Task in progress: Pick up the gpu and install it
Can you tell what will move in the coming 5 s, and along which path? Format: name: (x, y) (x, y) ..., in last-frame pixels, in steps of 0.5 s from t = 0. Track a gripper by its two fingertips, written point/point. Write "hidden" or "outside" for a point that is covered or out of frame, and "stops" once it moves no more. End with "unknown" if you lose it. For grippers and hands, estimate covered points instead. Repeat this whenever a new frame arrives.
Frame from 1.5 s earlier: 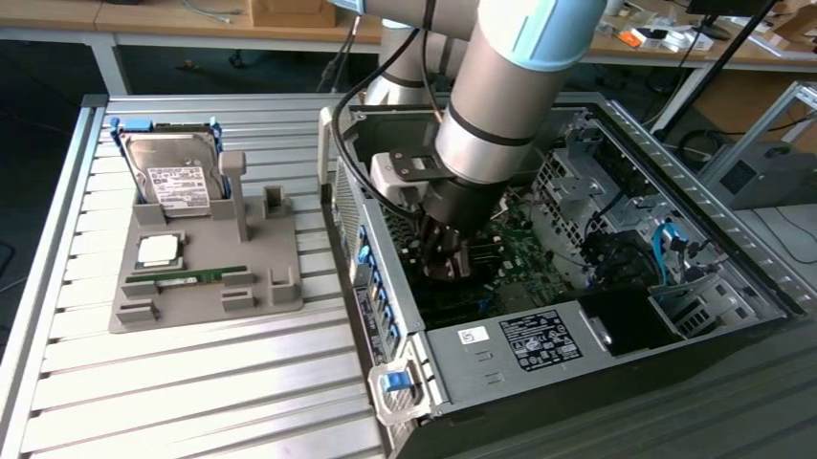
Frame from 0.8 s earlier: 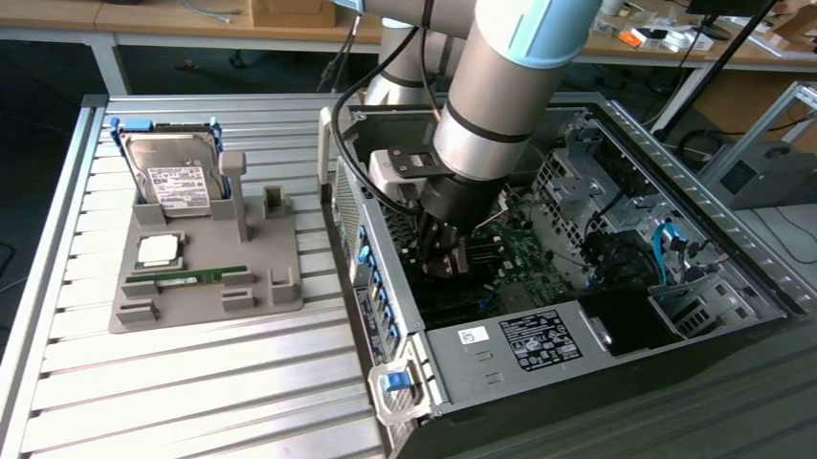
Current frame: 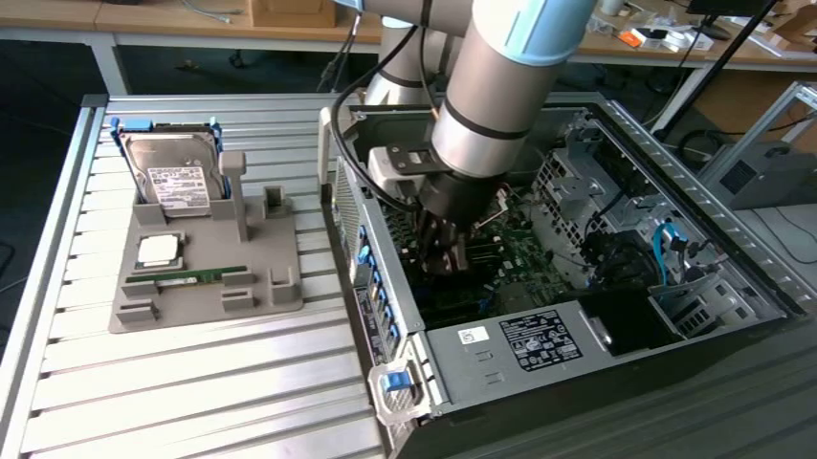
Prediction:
gripper: (418, 270)/(419, 271) (418, 268)/(418, 269) (417, 269)/(417, 269) (415, 269)/(415, 270) (414, 270)/(414, 270) (413, 270)/(413, 271) (412, 270)/(412, 270) (406, 271)/(407, 272) stops

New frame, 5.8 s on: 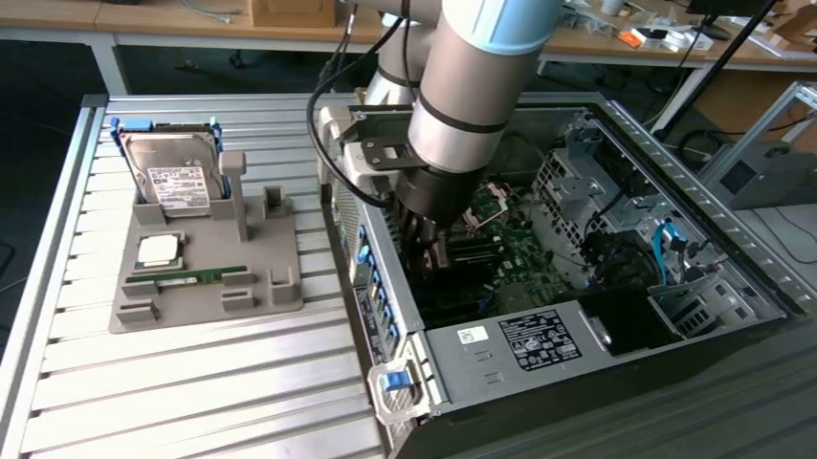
gripper: (403, 269)/(403, 269) (412, 267)/(412, 268) (415, 264)/(415, 264) (416, 258)/(416, 258) (414, 253)/(414, 254) (406, 252)/(406, 253) (396, 253)/(396, 254) (392, 254)/(392, 254) (388, 255)/(388, 255) stops

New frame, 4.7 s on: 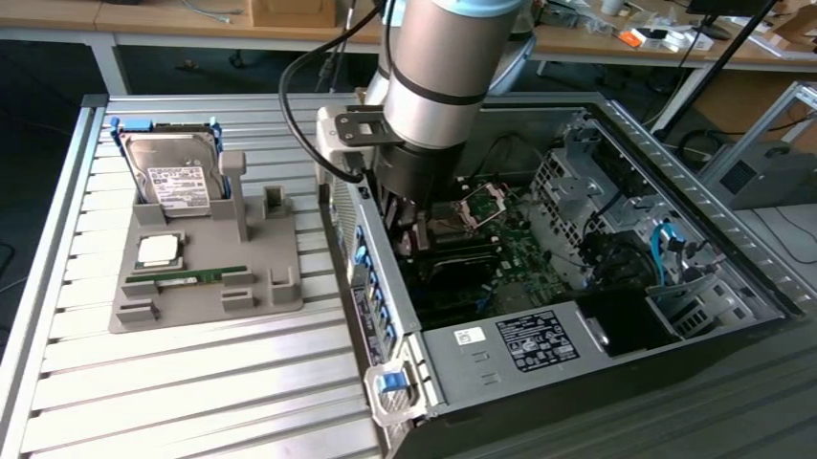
gripper: (384, 255)/(384, 255) (384, 255)/(384, 256) (394, 256)/(394, 256) (403, 256)/(403, 256) (406, 257)/(407, 258) stops

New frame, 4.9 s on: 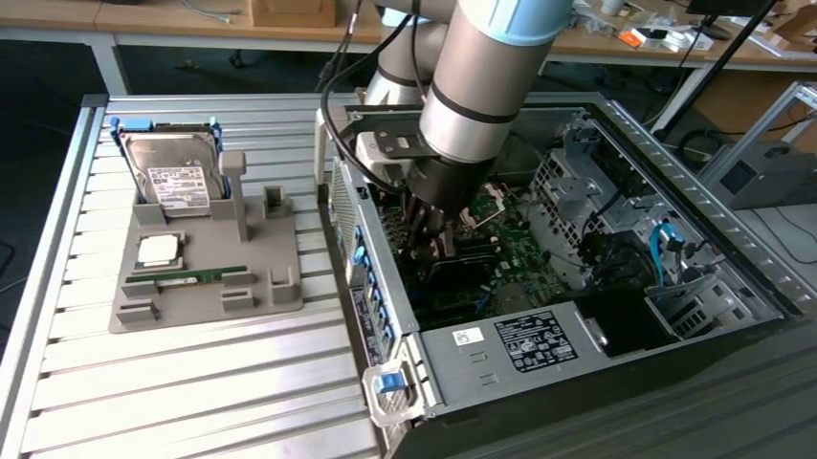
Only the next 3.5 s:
gripper: (408, 264)/(408, 264) (410, 257)/(410, 258) (411, 255)/(411, 255) (418, 254)/(419, 254) (440, 251)/(440, 251) (466, 248)/(466, 248) (487, 245)/(487, 246) (505, 243)/(506, 243)

